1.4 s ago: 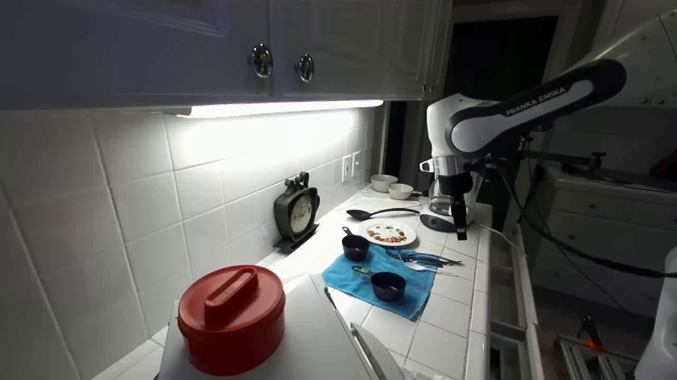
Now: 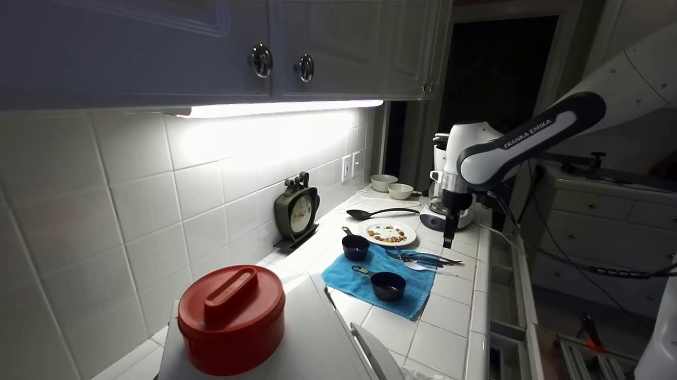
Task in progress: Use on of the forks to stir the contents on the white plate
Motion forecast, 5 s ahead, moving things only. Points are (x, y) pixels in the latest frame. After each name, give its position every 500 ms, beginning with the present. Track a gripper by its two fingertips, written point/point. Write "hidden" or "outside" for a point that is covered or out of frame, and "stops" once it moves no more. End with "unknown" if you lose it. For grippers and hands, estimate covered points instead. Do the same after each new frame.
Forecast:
silver fork: (429, 255) (429, 255) (429, 255) (429, 255) (429, 255) (428, 254) (432, 251) (429, 251) (422, 254) (414, 254) (414, 254)
gripper: (450, 231)/(447, 246) (451, 238)/(452, 254) (446, 244)/(452, 261) (439, 254)/(445, 264) (438, 255)/(440, 258) (438, 255)/(440, 258) (442, 250)/(443, 253) (443, 254)/(444, 257) (435, 256)/(434, 258) (428, 255)/(426, 260) (431, 250)/(428, 262)

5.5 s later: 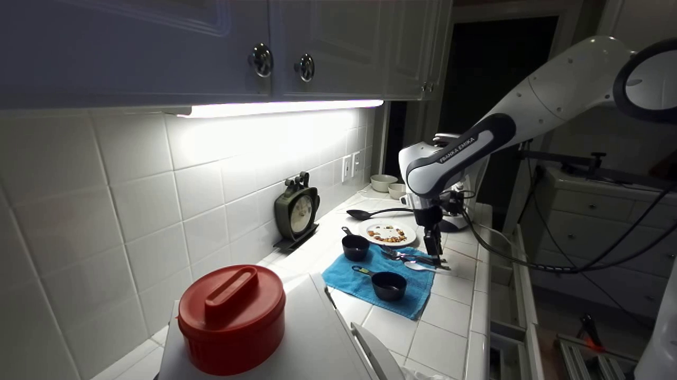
gripper: (440, 253)/(438, 263) (434, 252)/(432, 262) (429, 253)/(427, 260) (427, 254)/(426, 261) (427, 256)/(426, 260) (426, 256)/(425, 260) (424, 255)/(424, 256) stops

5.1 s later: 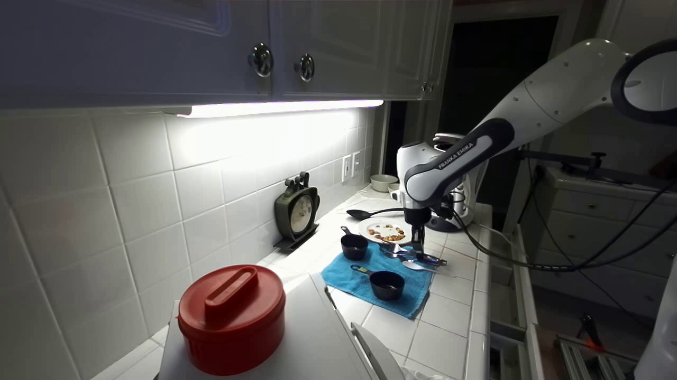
silver fork: (410, 253) (410, 253) (416, 247) (429, 233) (438, 220) (441, 215) (439, 214) (434, 213) (428, 212) (422, 211) (418, 214)
gripper: (421, 254)/(421, 257) (420, 254)/(420, 255) (420, 252)/(420, 253) (438, 235)/(438, 236) (451, 219)/(451, 219) (451, 211)/(452, 212) (449, 213)/(450, 213) (439, 209)/(440, 209) (434, 208)/(435, 209) (429, 204)/(430, 204) (422, 204)/(423, 205)

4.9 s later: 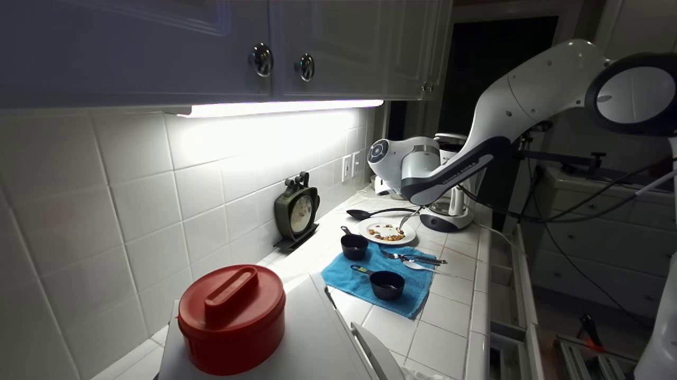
silver fork: (418, 213) (417, 216) (415, 216) (412, 214) (408, 214) (405, 218) (401, 218) (398, 218) (395, 217) (395, 213) (399, 212)
gripper: (423, 204)/(424, 205) (419, 208)/(420, 208) (418, 208)/(419, 209) (416, 201)/(417, 201) (411, 205)/(412, 205) (408, 209)/(409, 210) (405, 201)/(406, 202) (399, 203)/(401, 204) (397, 208)/(399, 209) (399, 201)/(400, 202) (404, 200)/(405, 201)

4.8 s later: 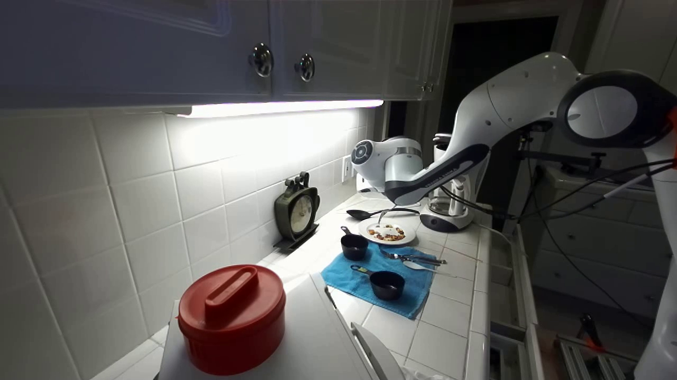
silver fork: (397, 209) (404, 216) (407, 215) (410, 213) (413, 214) (416, 217) (418, 219) (418, 218) (421, 218) (419, 218) (414, 217)
gripper: (401, 198)/(403, 199) (409, 206)/(410, 207) (411, 211)/(412, 212) (415, 206)/(416, 207) (420, 201)/(421, 202) (422, 207)/(424, 208) (422, 211)/(423, 212) (424, 208)/(425, 208) (427, 209)/(428, 210) (425, 209)/(426, 210) (421, 209)/(422, 210)

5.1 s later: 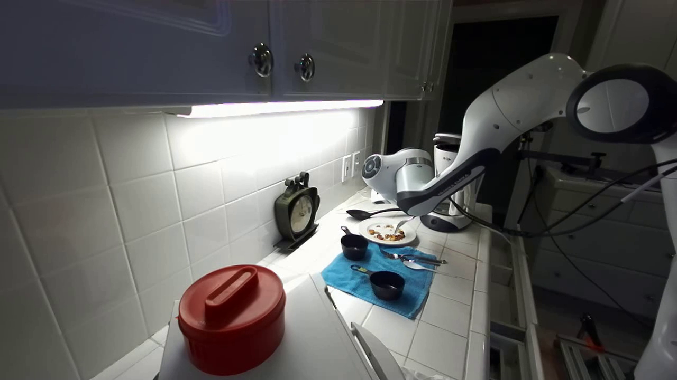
silver fork: (414, 217) (410, 215) (406, 214) (405, 216) (405, 220) (403, 215) (405, 218) (407, 220) (408, 220) (403, 220) (408, 235)
gripper: (421, 210)/(422, 211) (418, 211)/(419, 212) (413, 204)/(414, 205) (411, 211)/(412, 212) (410, 213)/(411, 214) (409, 208)/(410, 209) (411, 210)/(412, 211) (414, 213)/(415, 214) (415, 213)/(416, 214) (418, 217)/(419, 217) (420, 236)/(421, 236)

